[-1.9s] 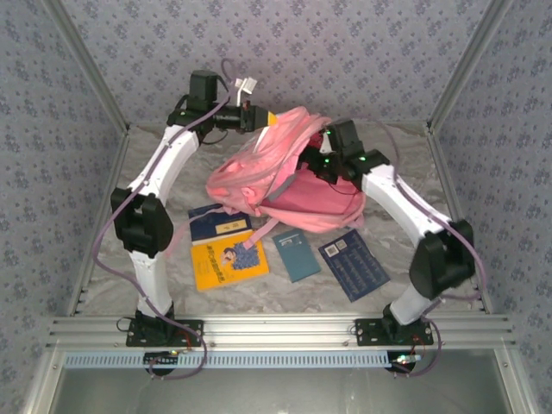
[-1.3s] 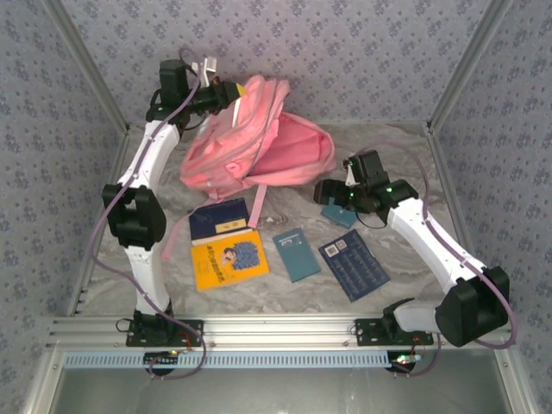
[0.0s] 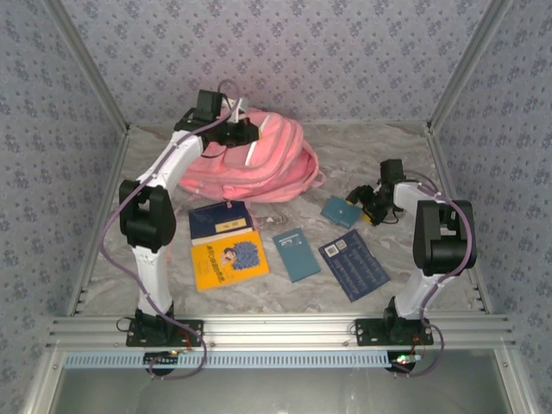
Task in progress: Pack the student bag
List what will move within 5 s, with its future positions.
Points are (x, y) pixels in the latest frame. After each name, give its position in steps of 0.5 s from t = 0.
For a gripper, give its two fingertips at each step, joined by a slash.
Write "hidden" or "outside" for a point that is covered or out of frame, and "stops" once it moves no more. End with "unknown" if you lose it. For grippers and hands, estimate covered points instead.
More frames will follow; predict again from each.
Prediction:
small teal wallet: (341, 211) (341, 211) (330, 210) (320, 208) (318, 207) (315, 205) (328, 203) (327, 206) (329, 204) (337, 191) (320, 173)
robot's left gripper: (259, 136)/(259, 136) (263, 151)/(267, 150) (268, 157)/(273, 157) (270, 160)/(271, 160) (271, 165)/(271, 165) (259, 155)/(262, 154) (261, 147)/(267, 145) (272, 157)/(276, 156) (273, 162)/(273, 162) (261, 135)/(261, 135) (260, 128)/(260, 128)
robot's right gripper: (348, 203)/(362, 217) (350, 204)/(362, 217) (341, 205)/(349, 213) (329, 202)/(334, 208) (319, 202)/(321, 205) (328, 201)/(328, 201) (340, 199)/(340, 199) (339, 201)/(339, 201) (338, 201)/(339, 201) (351, 187)/(351, 187) (335, 171)/(335, 171)

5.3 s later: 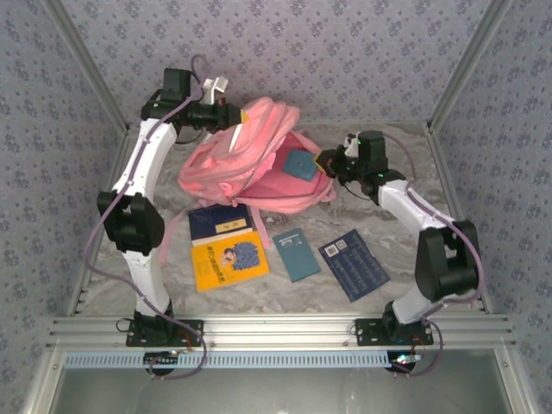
pink backpack: (257, 162) (256, 160) (254, 159) (250, 157) (248, 155) stops
small teal wallet: (301, 165) (273, 146) hidden (236, 179) hidden hidden hidden hidden hidden hidden hidden
robot's left gripper: (247, 119)/(247, 119) (247, 117)/(247, 117) (247, 114)/(247, 114) (241, 110)/(241, 110) (237, 100)/(237, 100) (235, 110)/(243, 107) (265, 180)/(277, 177) (281, 222)/(293, 221) (276, 236)/(288, 234) stops
robot's right gripper: (315, 160)/(315, 160) (282, 140)/(282, 140) (244, 155)/(247, 159) (242, 160)/(259, 173) (288, 185)/(312, 194) (290, 239)/(317, 235) (301, 272)/(322, 271) (300, 277)/(319, 282) (300, 275)/(319, 282) (297, 268)/(315, 276) (302, 253)/(321, 262)

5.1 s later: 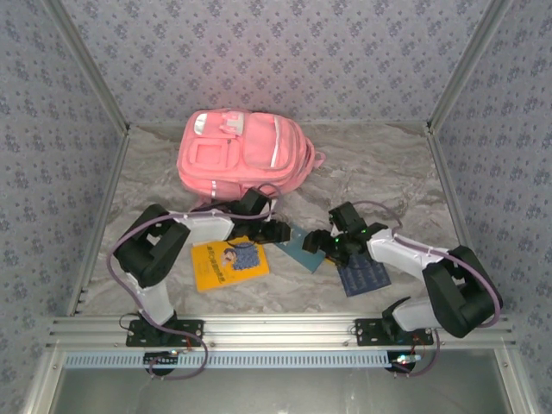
teal notebook: (302, 248) (301, 244) (301, 243) (301, 244) (301, 244) (301, 243) (300, 242) (299, 241) (303, 239) (306, 237) (309, 238)
robot's left gripper: (279, 239)/(290, 238) (279, 243)/(289, 241) (279, 243)/(289, 241) (279, 244)/(289, 242) (279, 244)/(291, 242) (280, 244)/(292, 242) (280, 244)/(292, 241) (289, 246)/(297, 244) (293, 247)/(298, 244) (298, 240)/(302, 236) (293, 243)/(300, 239)
robot's right gripper: (305, 249)/(323, 259) (308, 235)/(323, 249) (311, 230)/(322, 245) (311, 233)/(322, 248) (311, 235)/(323, 249) (311, 233)/(322, 248) (306, 234)/(317, 250) (304, 233)/(313, 250) (305, 237)/(316, 253) (305, 233)/(313, 247) (310, 236)/(311, 240)

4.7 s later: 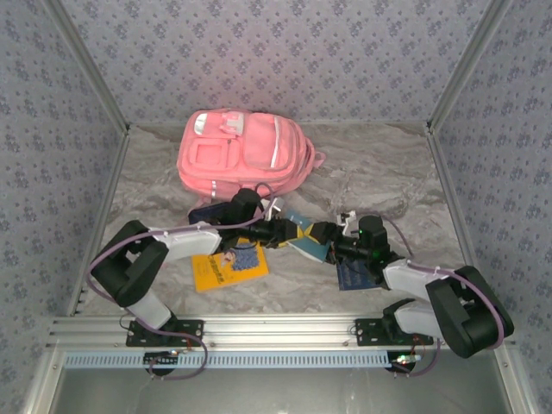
pink backpack: (246, 154) (246, 154) (246, 154) (246, 154) (246, 154) (246, 154) (246, 154) (246, 154) (246, 155) (250, 156) (261, 156)
teal notebook: (307, 236) (311, 238) (315, 237) (316, 236) (318, 236) (320, 236) (327, 234) (341, 229) (345, 228) (349, 224) (358, 213)
robot's left gripper: (297, 239)/(302, 236) (287, 244)/(297, 239) (290, 238)/(299, 231) (299, 238)/(306, 229) (302, 235)/(306, 230) (304, 230)/(305, 229) (290, 229)/(297, 222) (266, 147)/(278, 142) (271, 140)/(281, 136) (281, 144)/(286, 142) (284, 146)/(284, 146)
robot's right gripper: (305, 232)/(310, 245) (315, 236)/(316, 239) (319, 233)/(320, 236) (320, 231)/(321, 234) (322, 231)/(323, 234) (322, 232)/(323, 238) (331, 231)/(331, 234) (342, 226)/(344, 228) (346, 226)/(348, 229) (345, 224)/(347, 226) (350, 220)/(351, 223)

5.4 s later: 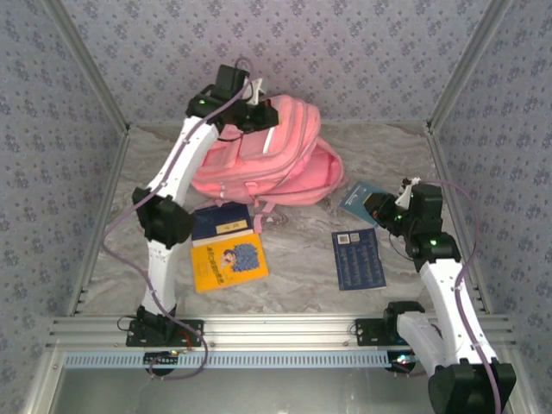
pink backpack: (270, 157) (285, 167) (284, 173) (285, 171) (284, 168) (277, 161) (267, 152) (256, 147) (263, 158) stops
teal notebook: (366, 204) (352, 188) (325, 176) hidden (275, 185) (270, 181) (262, 175) hidden hidden hidden hidden
robot's left gripper: (279, 122)/(279, 122) (278, 127)/(278, 127) (282, 125)/(282, 125) (283, 123)/(283, 123) (280, 119)/(280, 119) (268, 113)/(268, 113) (254, 101)/(254, 101) (253, 110)/(256, 109) (225, 168)/(235, 162) (193, 221)/(200, 211) (200, 224)/(206, 214)
robot's right gripper: (366, 200)/(368, 203) (351, 185)/(353, 188) (315, 175)/(317, 177) (284, 160)/(285, 163) (261, 164)/(270, 173) (275, 162)/(292, 179) (308, 160)/(328, 173) (317, 199)/(340, 209) (281, 219)/(303, 224) (245, 220)/(260, 227) (242, 219)/(257, 227)

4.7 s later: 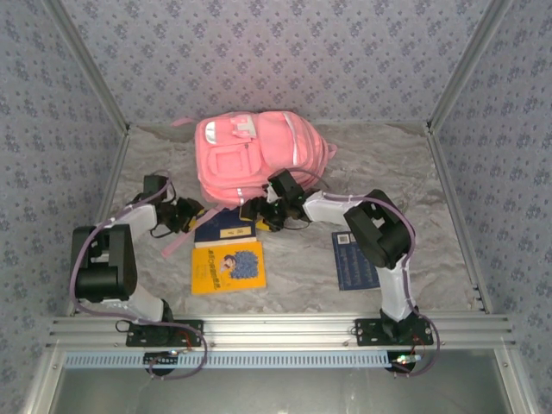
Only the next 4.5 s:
navy book with yellow label: (225, 227) (225, 227) (225, 227) (225, 227) (225, 227) (226, 227) (248, 224) (279, 215) (285, 216) (280, 225)
robot's left gripper: (197, 221)/(202, 212) (202, 224)/(207, 215) (199, 225)/(205, 216) (196, 226)/(202, 217) (205, 224)/(212, 215) (210, 223)/(216, 215) (204, 219)/(213, 210) (226, 197)/(239, 195) (249, 182)/(258, 192) (265, 196)/(269, 209)
robot's right gripper: (241, 217)/(256, 225) (242, 220)/(257, 228) (244, 222)/(259, 228) (244, 223)/(259, 229) (240, 225)/(254, 231) (239, 224)/(244, 228) (265, 231)/(266, 232) (298, 221)/(299, 221) (303, 217)/(304, 216) (305, 229)/(306, 228)

